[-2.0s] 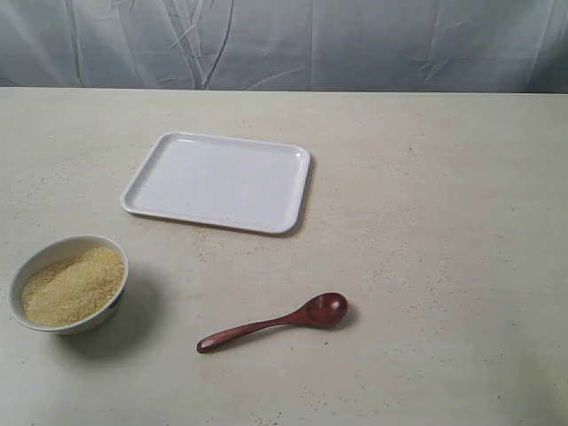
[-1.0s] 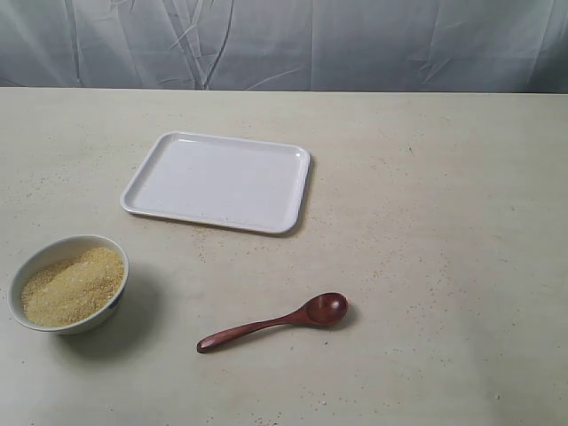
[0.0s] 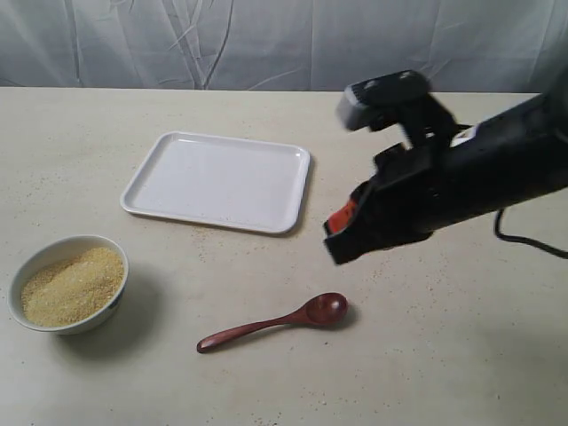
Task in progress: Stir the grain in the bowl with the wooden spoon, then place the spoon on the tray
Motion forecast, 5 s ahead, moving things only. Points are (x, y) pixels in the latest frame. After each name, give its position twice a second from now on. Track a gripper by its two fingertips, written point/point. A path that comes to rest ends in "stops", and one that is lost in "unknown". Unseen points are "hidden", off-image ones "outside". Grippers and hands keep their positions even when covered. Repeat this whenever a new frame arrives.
dark wooden spoon: (278, 322) (278, 322) (230, 274) (171, 213) (96, 226) (90, 247) (91, 253) (89, 256) (91, 264) stops
robot's right gripper: (336, 228)/(336, 228) (232, 334)/(237, 295) (236, 353)/(237, 326) (139, 206)/(151, 197) (84, 165)/(96, 171) (99, 197)/(111, 201) (98, 212)/(110, 216) (99, 210)/(111, 214) (85, 215)/(129, 231) (135, 201)/(183, 215) (104, 262)/(105, 262)

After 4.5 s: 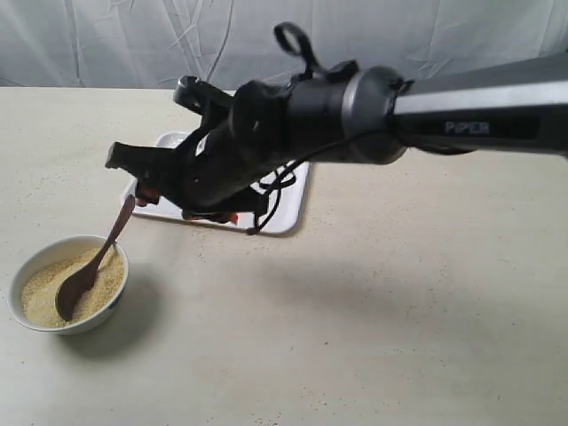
dark wooden spoon: (93, 264) (93, 264) (92, 264) (92, 263) (91, 261) (91, 261) (91, 261) (91, 261) (91, 261) (96, 259) (109, 255)
robot's right gripper: (135, 201)/(183, 215) (104, 262)/(105, 262) (69, 288)/(70, 288) (67, 279)/(68, 279) (61, 266)/(61, 266) (98, 206)/(98, 206) (134, 197)/(146, 203) (137, 221)/(169, 236) (110, 211)/(142, 227) (104, 211)/(134, 226) (115, 214)/(131, 223)

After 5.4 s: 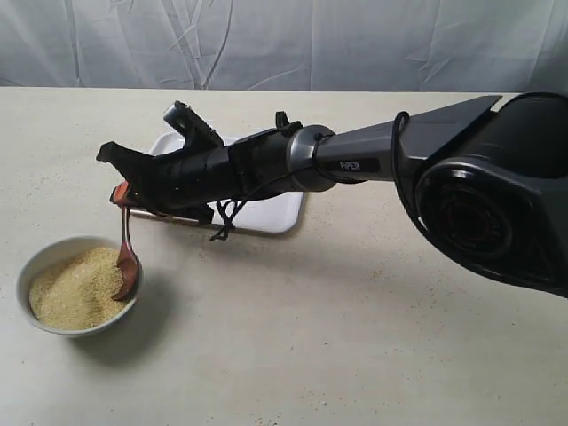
dark wooden spoon: (126, 248) (105, 178) (84, 214) (72, 209) (60, 205) (45, 210) (42, 214) (42, 218) (27, 245) (32, 212) (94, 181)
robot's right gripper: (115, 198)/(121, 201) (66, 128)/(75, 128) (33, 169)/(41, 167) (8, 213)/(15, 210) (7, 161)/(15, 159) outside (10, 166)/(19, 163) outside/(5, 194) outside (15, 198)/(23, 195) outside/(5, 61)

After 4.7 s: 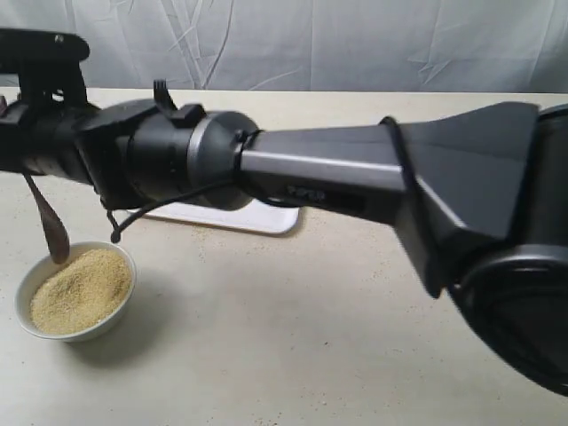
dark wooden spoon: (36, 192) (133, 173) (230, 154) (229, 177) (230, 188) stops
robot's right gripper: outside/(4, 136) (59, 47)/(67, 51) (206, 106)/(212, 106) (217, 132)/(234, 140) (206, 133)/(243, 145) (235, 161)/(236, 162) (409, 232)/(409, 232) (511, 274)/(512, 274) outside outside outside

